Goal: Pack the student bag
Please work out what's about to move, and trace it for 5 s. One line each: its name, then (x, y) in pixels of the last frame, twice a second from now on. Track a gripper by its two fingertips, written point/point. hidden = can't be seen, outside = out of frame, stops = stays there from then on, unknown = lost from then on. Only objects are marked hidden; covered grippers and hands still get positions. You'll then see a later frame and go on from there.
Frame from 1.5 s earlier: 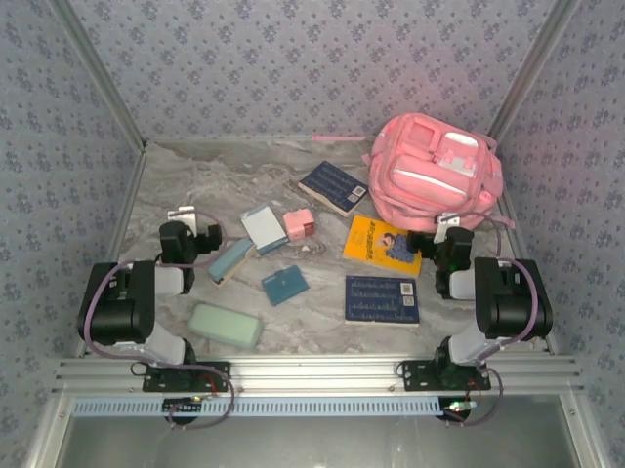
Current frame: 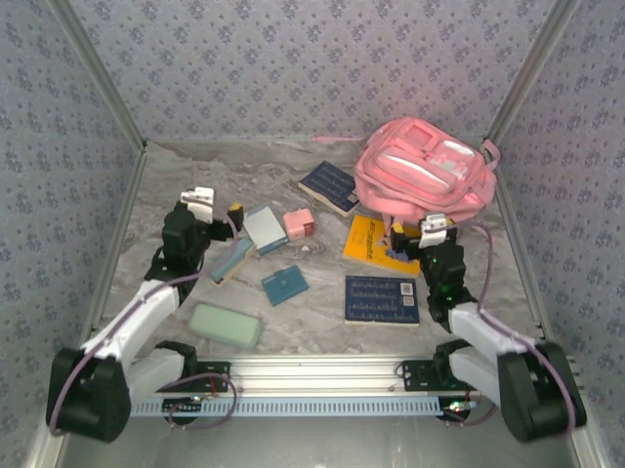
pink backpack: (425, 173) (423, 176) (422, 180) (421, 182) (424, 179) (431, 174) (382, 182) (332, 193) (338, 202) (344, 212) (345, 214)
robot's left gripper: (199, 200)/(234, 204) (212, 204)/(250, 208) (206, 243)/(243, 242) (200, 257)/(236, 259) (206, 257)/(242, 259) (208, 257)/(243, 260) (207, 257)/(241, 259) (203, 256)/(238, 258) (204, 257)/(239, 258) (251, 248)/(271, 257) (248, 239)/(267, 250)
robot's right gripper: (399, 223)/(436, 218) (386, 193)/(426, 192) (386, 189)/(420, 196) (363, 195)/(390, 192) (357, 206)/(374, 196) (374, 195)/(375, 194) (371, 130)/(372, 130) (317, 215)/(317, 215) (344, 254)/(363, 237) (349, 248)/(368, 239) (325, 217)/(347, 208)

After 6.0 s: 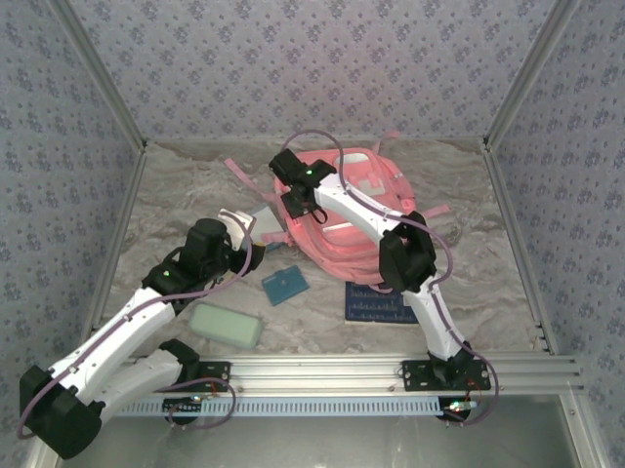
pink backpack: (345, 214) (346, 214) (347, 214) (357, 213) (359, 216) stops
robot's left gripper: (239, 235)/(260, 245) (239, 235)/(260, 245) (241, 236)/(261, 246) (270, 241)/(283, 253) (298, 247)/(306, 266) (306, 249)/(312, 264) (309, 241)/(315, 256) (313, 239)/(318, 249) (315, 241)/(316, 243) (317, 248)/(317, 248) (322, 262)/(322, 262)
robot's right gripper: (298, 209)/(311, 202) (297, 213)/(307, 209) (307, 206)/(308, 206) (328, 197)/(328, 197) (333, 203)/(333, 203) (332, 203)/(332, 203) (332, 202)/(332, 202) (330, 204)/(330, 204) (329, 205)/(329, 205) (328, 206)/(328, 206) (325, 208)/(325, 208)

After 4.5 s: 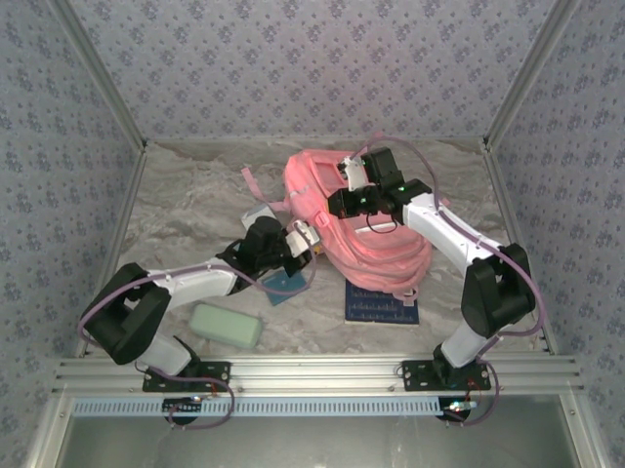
pink backpack: (358, 219) (356, 220) (352, 220) (342, 218) stops
robot's left gripper: (317, 248)/(317, 248) (322, 261)/(322, 261) (335, 274)/(335, 274) (347, 284)/(347, 284) (347, 285)/(347, 285) (345, 291)/(351, 303) (321, 269)/(331, 286) (274, 245)/(291, 256) (270, 248)/(288, 259) stops
robot's right gripper: (328, 206)/(328, 206) (325, 208)/(325, 208) (314, 207)/(314, 207) (297, 209)/(297, 209) (330, 175)/(352, 178) (386, 205)/(408, 211) (387, 246)/(404, 247) (343, 296)/(358, 291) (339, 293)/(353, 295) (331, 297)/(344, 301) (330, 288)/(339, 292)

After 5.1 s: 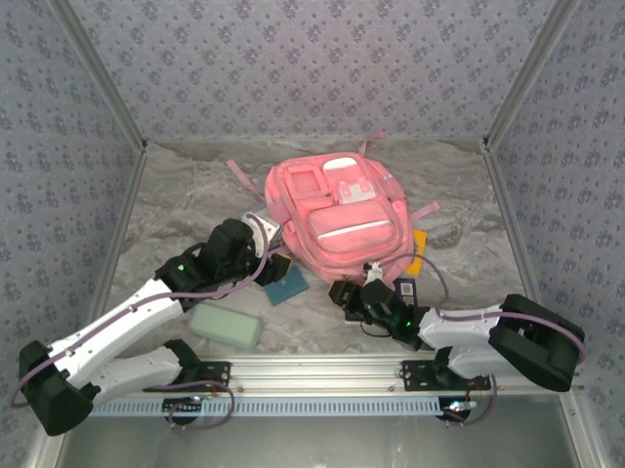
pink backpack: (341, 217) (342, 216) (346, 218) (349, 220) (351, 218) (353, 216) (351, 214) (347, 215) stops
robot's left gripper: (269, 247)/(287, 258) (269, 247)/(287, 258) (288, 245)/(306, 258) (336, 260)/(342, 283) (345, 261)/(349, 282) (350, 261)/(350, 261) (345, 250)/(345, 250) (334, 248)/(334, 248) (330, 247)/(330, 247) (331, 246)/(331, 246) (329, 240)/(329, 240)
robot's right gripper: (331, 286)/(340, 289) (340, 280)/(340, 280) (353, 287)/(353, 287) (362, 293)/(362, 293) (365, 290)/(365, 290) (368, 288)/(368, 288) (370, 278)/(371, 278) (366, 276)/(366, 276) (367, 275)/(367, 275) (369, 272)/(369, 272) (369, 286)/(375, 287)

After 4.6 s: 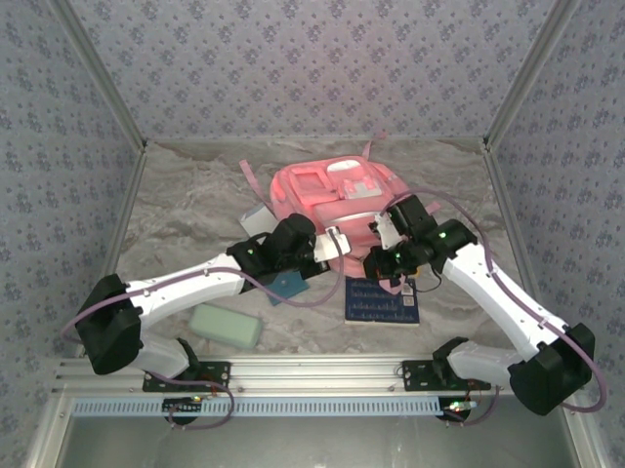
robot's right gripper: (367, 273)/(368, 273) (365, 284)/(376, 287) (362, 273)/(372, 274) (361, 270)/(377, 263) (365, 265)/(385, 256) (358, 266)/(383, 253) (367, 260)/(378, 255) (364, 257)/(378, 251) (361, 261)/(381, 253) (367, 256)/(376, 252) (368, 256)/(369, 256)

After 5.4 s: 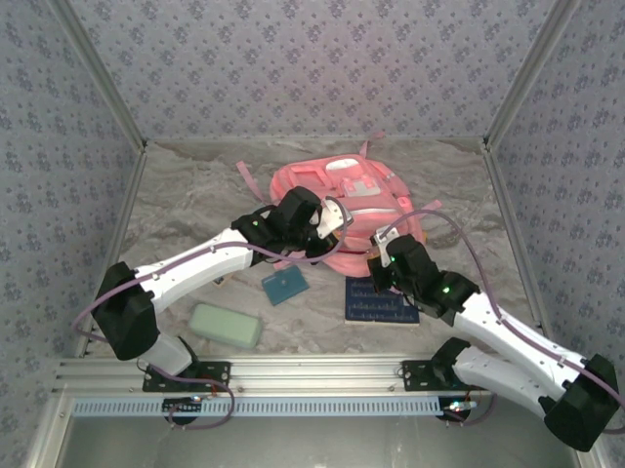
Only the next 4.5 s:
pink backpack: (346, 215) (341, 216) (337, 216) (333, 216) (323, 225) (318, 226) (318, 226) (318, 224) (318, 220) (312, 222)
robot's left gripper: (336, 239)/(336, 239) (333, 241)/(333, 241) (326, 242)/(326, 242) (319, 238)/(319, 238) (287, 239)/(301, 259) (300, 263)/(311, 287) (312, 256)/(317, 268) (317, 260)/(317, 260) (310, 233)/(310, 233) (306, 219)/(306, 219)
robot's right gripper: (372, 260)/(373, 260) (374, 262)/(374, 262) (388, 260)/(389, 260) (399, 248)/(400, 248) (355, 274)/(355, 274) (336, 279)/(336, 279) (335, 280)/(335, 280) (343, 274)/(343, 274) (365, 251)/(365, 251) (381, 214)/(383, 215)

